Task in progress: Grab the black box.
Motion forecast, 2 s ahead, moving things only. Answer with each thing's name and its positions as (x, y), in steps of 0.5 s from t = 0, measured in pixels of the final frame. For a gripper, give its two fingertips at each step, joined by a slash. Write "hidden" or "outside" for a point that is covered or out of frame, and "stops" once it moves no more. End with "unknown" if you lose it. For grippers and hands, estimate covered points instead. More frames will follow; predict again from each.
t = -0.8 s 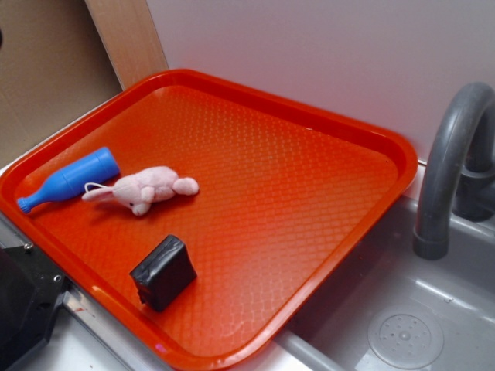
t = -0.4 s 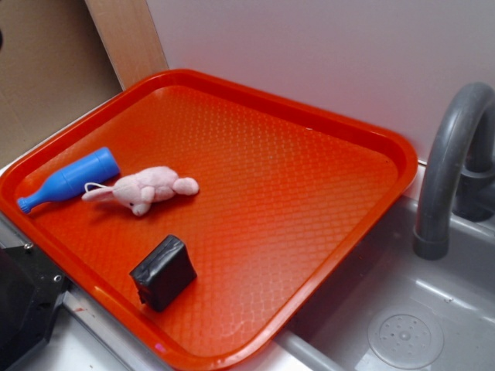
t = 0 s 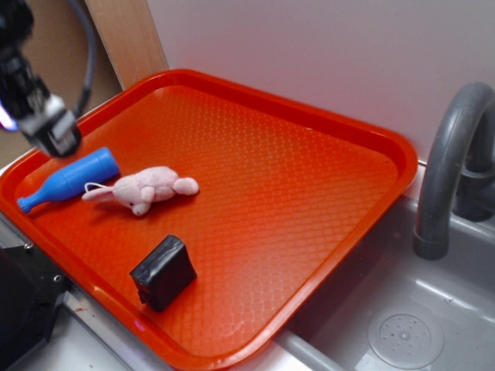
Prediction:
robot's right gripper: (23, 118)/(62, 138) (129, 199)/(171, 222) (165, 237)/(208, 264) (166, 265)/(207, 298) (154, 255)/(178, 277)

